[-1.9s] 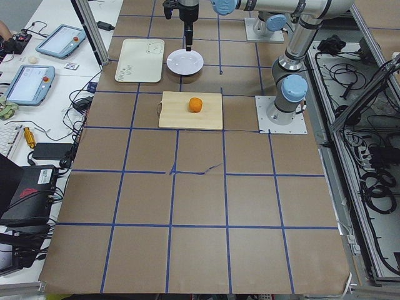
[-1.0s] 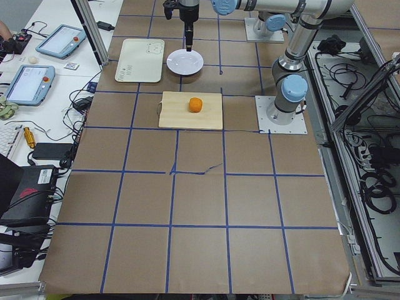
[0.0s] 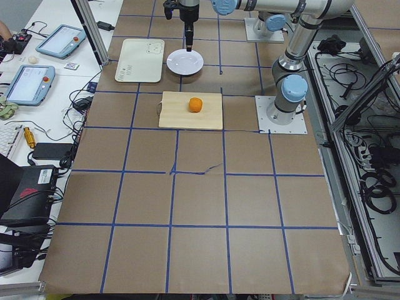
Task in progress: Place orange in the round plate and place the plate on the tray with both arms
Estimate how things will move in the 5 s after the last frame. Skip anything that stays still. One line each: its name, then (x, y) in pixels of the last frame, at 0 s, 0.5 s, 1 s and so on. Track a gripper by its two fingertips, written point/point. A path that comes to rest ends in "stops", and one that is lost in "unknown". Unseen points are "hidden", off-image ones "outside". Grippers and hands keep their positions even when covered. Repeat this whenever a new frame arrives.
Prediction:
orange: (196, 105) (196, 105) (196, 105) (196, 105) (196, 105) (193, 103) (188, 101) (184, 98) (175, 85) (174, 72) (176, 60)
right gripper: (189, 51)/(189, 45) (191, 64)/(191, 57) (192, 76)/(192, 69) (194, 89)/(194, 81) (196, 103)/(195, 95) (193, 107)/(193, 99) (188, 106)/(188, 98) (183, 106)/(184, 97) (174, 93)/(175, 84) (173, 79)/(174, 71) (176, 67)/(176, 59)

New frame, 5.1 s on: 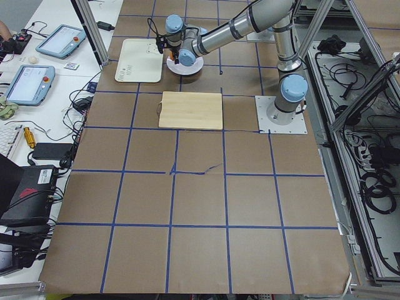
orange: (177, 57) (179, 59) (182, 61) (183, 63) (181, 64) (180, 64) (180, 65) (179, 66) (175, 64) (168, 61) (162, 58)
white round plate: (185, 62) (185, 62) (185, 62) (185, 62) (185, 62) (185, 62) (184, 63) (184, 64) (180, 62) (173, 58) (168, 55)
right gripper: (176, 63)/(177, 56) (174, 63)/(174, 55) (171, 63)/(172, 55) (170, 62)/(170, 54) (175, 55)/(175, 47) (179, 51)/(179, 44) (182, 52)/(182, 45) (185, 52)/(185, 45) stops
left gripper: outside outside outside outside outside (182, 54)/(186, 50) (184, 56)/(187, 53) (186, 59)/(188, 56) (183, 58)/(185, 55) (177, 54)/(178, 52) (171, 51)/(173, 49)

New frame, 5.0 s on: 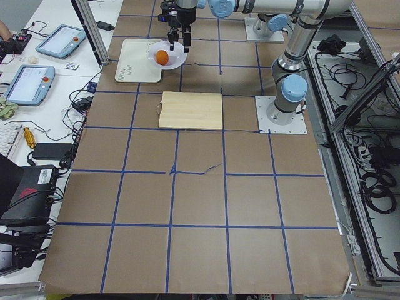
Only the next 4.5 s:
orange: (162, 58) (142, 56) (138, 57) stops
white round plate: (168, 55) (148, 54) (143, 55) stops
left gripper: (171, 51)/(173, 49) (153, 50)/(154, 48) (146, 47)/(149, 45) (143, 44)/(148, 43) outside outside outside outside outside outside

